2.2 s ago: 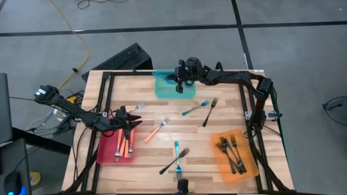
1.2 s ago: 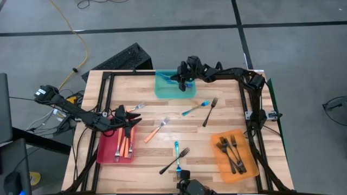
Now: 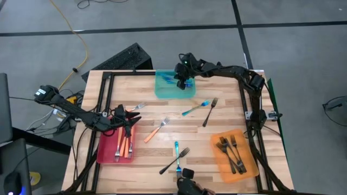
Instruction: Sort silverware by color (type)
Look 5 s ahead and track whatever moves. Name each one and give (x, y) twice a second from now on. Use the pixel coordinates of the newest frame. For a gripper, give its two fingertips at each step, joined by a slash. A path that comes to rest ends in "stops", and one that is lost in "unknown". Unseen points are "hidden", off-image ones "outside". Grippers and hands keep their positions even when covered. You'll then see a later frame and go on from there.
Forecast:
iridescent blue fork: (175, 81) (176, 82) (177, 84) (178, 86) stops
robot's right gripper: (174, 78)/(174, 78) (177, 85)/(177, 84) (178, 87)/(178, 86) (178, 88)/(178, 87) (177, 87)/(178, 86) (177, 88)/(178, 86) (175, 81)/(175, 78) (185, 77)/(186, 73) (216, 76)/(217, 72) (232, 85)/(233, 82) (227, 100)/(229, 97)

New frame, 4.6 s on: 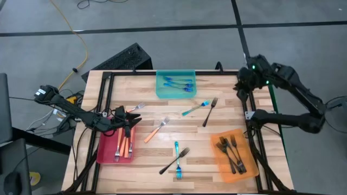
black fork: (175, 160) (175, 160) (175, 160) (175, 160) (176, 161) (175, 158) (175, 156) (174, 151) (170, 137) (179, 116) (197, 93)
robot's right gripper: (232, 89)/(234, 86) (222, 102)/(224, 99) (193, 124)/(193, 120) (175, 153)/(174, 149) (176, 165)/(173, 162) (177, 158)/(176, 155) (176, 153)/(176, 153) (175, 150)/(175, 150) (169, 137)/(169, 136) (171, 121)/(171, 121) (194, 93)/(194, 92)

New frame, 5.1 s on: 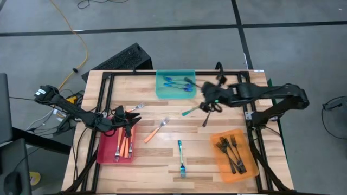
black fork: (200, 88) (211, 100) (221, 111) (230, 123) (233, 143) (230, 150) (229, 151) (229, 152) stops
robot's right gripper: (201, 90)/(202, 89) (226, 92)/(227, 91) (229, 109)/(230, 108) (231, 125)/(232, 124) (234, 144)/(235, 144) (232, 154)/(233, 153) (229, 155)/(230, 155) (231, 155)/(231, 155) (231, 156)/(232, 155) (230, 157)/(232, 155) (230, 159)/(233, 156)

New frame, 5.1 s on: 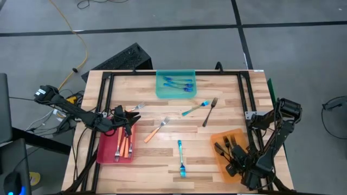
robot's left gripper: (139, 113)/(141, 116) (139, 113)/(141, 116) (140, 115)/(141, 117) (141, 116)/(141, 119) (137, 115)/(136, 118) (133, 109)/(133, 112) stops
robot's right gripper: (230, 159)/(233, 156) (230, 159)/(234, 156) (232, 156)/(235, 152) (218, 146)/(221, 141) (215, 119)/(217, 113) (219, 100)/(220, 94) (215, 93)/(216, 88) (216, 93)/(219, 89) (209, 103)/(211, 100) (188, 108)/(190, 104) (169, 116)/(169, 111)

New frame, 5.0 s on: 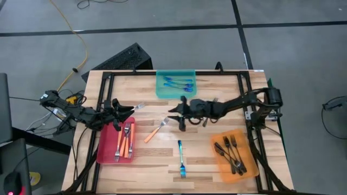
orange-handled fork: (157, 130) (157, 130) (157, 130) (157, 130) (156, 130) (156, 129) (155, 128) (155, 128) (154, 126) (154, 122) (152, 115)
robot's right gripper: (168, 116)/(168, 111) (156, 123)/(155, 115) (152, 130)/(150, 123) (157, 132)/(154, 125) (159, 133)/(156, 127) (160, 129)/(159, 127) (157, 128)/(157, 126) (156, 128)/(156, 127) (155, 126)/(155, 125) (154, 122)/(155, 121) (150, 117)/(151, 115)

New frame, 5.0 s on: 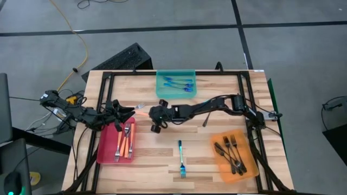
orange-handled fork: (152, 115) (147, 119) (140, 124) (136, 127) (132, 129) (130, 132) stops
robot's right gripper: (150, 117)/(151, 115) (146, 117)/(146, 116) (141, 125)/(141, 123) (137, 130)/(136, 129) (134, 129)/(133, 128) (130, 131)/(129, 130) (133, 133)/(132, 133) (131, 131)/(130, 131) stops

